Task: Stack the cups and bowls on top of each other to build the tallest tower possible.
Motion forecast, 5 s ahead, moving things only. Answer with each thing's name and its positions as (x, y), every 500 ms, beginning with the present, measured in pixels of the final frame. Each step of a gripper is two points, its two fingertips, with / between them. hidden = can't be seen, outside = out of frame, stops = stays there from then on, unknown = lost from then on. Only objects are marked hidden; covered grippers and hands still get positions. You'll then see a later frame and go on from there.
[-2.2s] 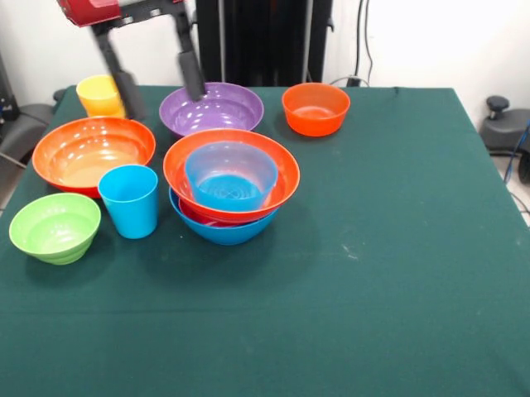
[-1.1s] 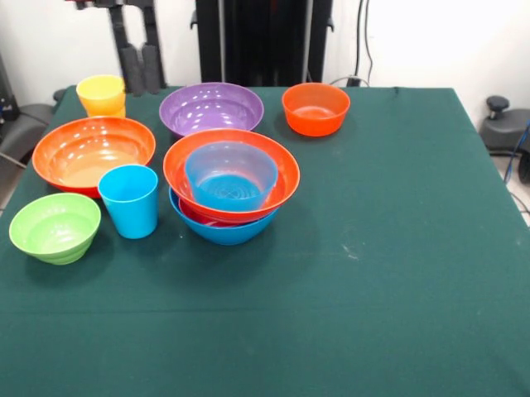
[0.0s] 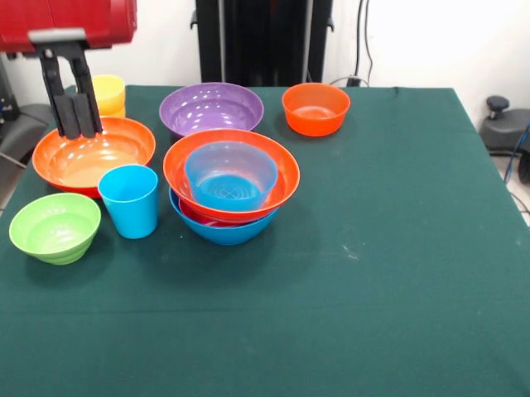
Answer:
gripper: (85, 134)/(85, 134) (95, 171)/(95, 171) (101, 205)/(100, 205) (127, 207)/(81, 212) (127, 207)/(81, 212) (117, 202)/(70, 207) (89, 180)/(38, 183) (68, 159)/(17, 161) (95, 164)/(45, 167) (140, 162)/(94, 166) (140, 179)/(95, 183)

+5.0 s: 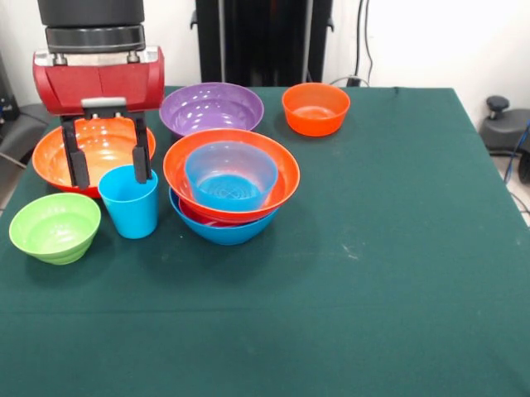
gripper: (141, 182)/(96, 186) (138, 200)/(95, 203) (147, 223)/(106, 226) (132, 217)/(91, 221) (49, 174)/(4, 176) (64, 171)/(18, 172) (113, 153)/(70, 155) (117, 140)/(74, 141) (108, 153)/(64, 155) (139, 135)/(96, 138) (127, 115)/(82, 117)

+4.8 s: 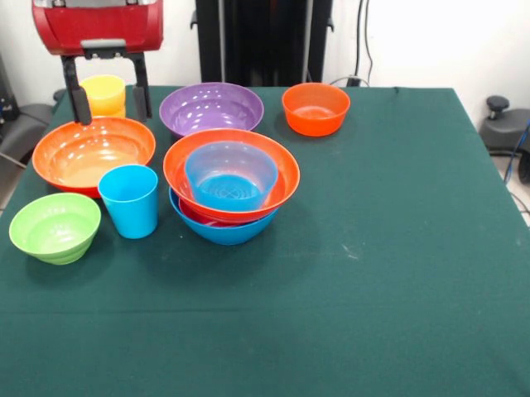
gripper: (141, 120)/(97, 123) (113, 117)/(68, 119) (113, 139)/(71, 141) (119, 183)/(81, 185) (131, 216)/(96, 219) (126, 232)/(126, 232) (132, 230)/(110, 232) (134, 232)/(101, 235) (115, 206)/(81, 208) (85, 154)/(49, 154) (94, 146)/(57, 146)

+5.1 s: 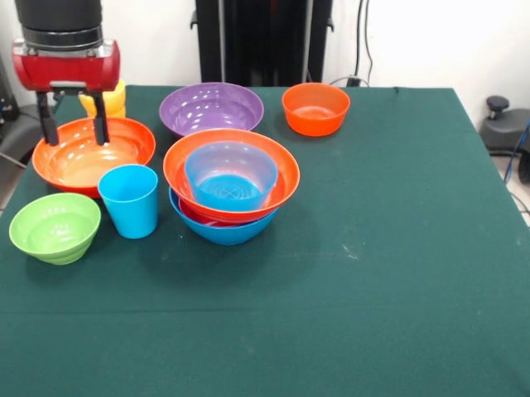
blue cup: (129, 201) (129, 201) (129, 201) (129, 201) (129, 201) (122, 202) (105, 204) (94, 191) (64, 152) (42, 100) (31, 78)
green bowl: (55, 228) (55, 228) (55, 228) (55, 228) (55, 228) (52, 229) (37, 232) (36, 233) stops
gripper: (96, 146)/(60, 146) (129, 113)/(94, 114) (139, 115)/(106, 116) (154, 146)/(123, 148) (166, 172)/(136, 175) (155, 189)/(134, 191) (136, 198)/(136, 198) (134, 196)/(134, 196) (95, 147)/(95, 147) (73, 96)/(73, 96) (62, 73)/(62, 73)

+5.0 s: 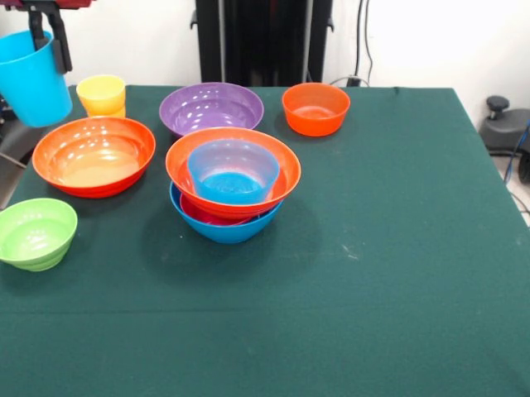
blue cup: (31, 78) (38, 83) (44, 85) (42, 84) (41, 83) (41, 83) (40, 82) (51, 87) (79, 89) (105, 84) (143, 93)
gripper: (59, 72)/(59, 72) (70, 76)/(70, 76) (82, 78)/(82, 78) (81, 76)/(81, 76) (81, 74)/(81, 74) (80, 73)/(80, 73) (77, 73)/(77, 73) (92, 82)/(92, 82) (124, 81)/(124, 81) (144, 80)/(144, 80) (183, 86)/(183, 86)

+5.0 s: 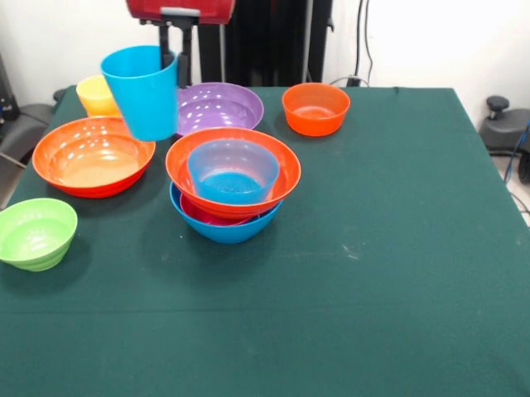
blue cup: (143, 93) (156, 93) (143, 104) (138, 115) (140, 122) (147, 104) (148, 75) (122, 70) (77, 32) (78, 5) (111, 0)
gripper: (181, 86)/(181, 86) (194, 87)/(194, 87) (181, 94)/(181, 94) (176, 117)/(176, 117) (178, 115)/(178, 115) (185, 99)/(185, 99) (189, 69)/(189, 69) (172, 68)/(172, 68) (117, 36)/(117, 36) outside outside

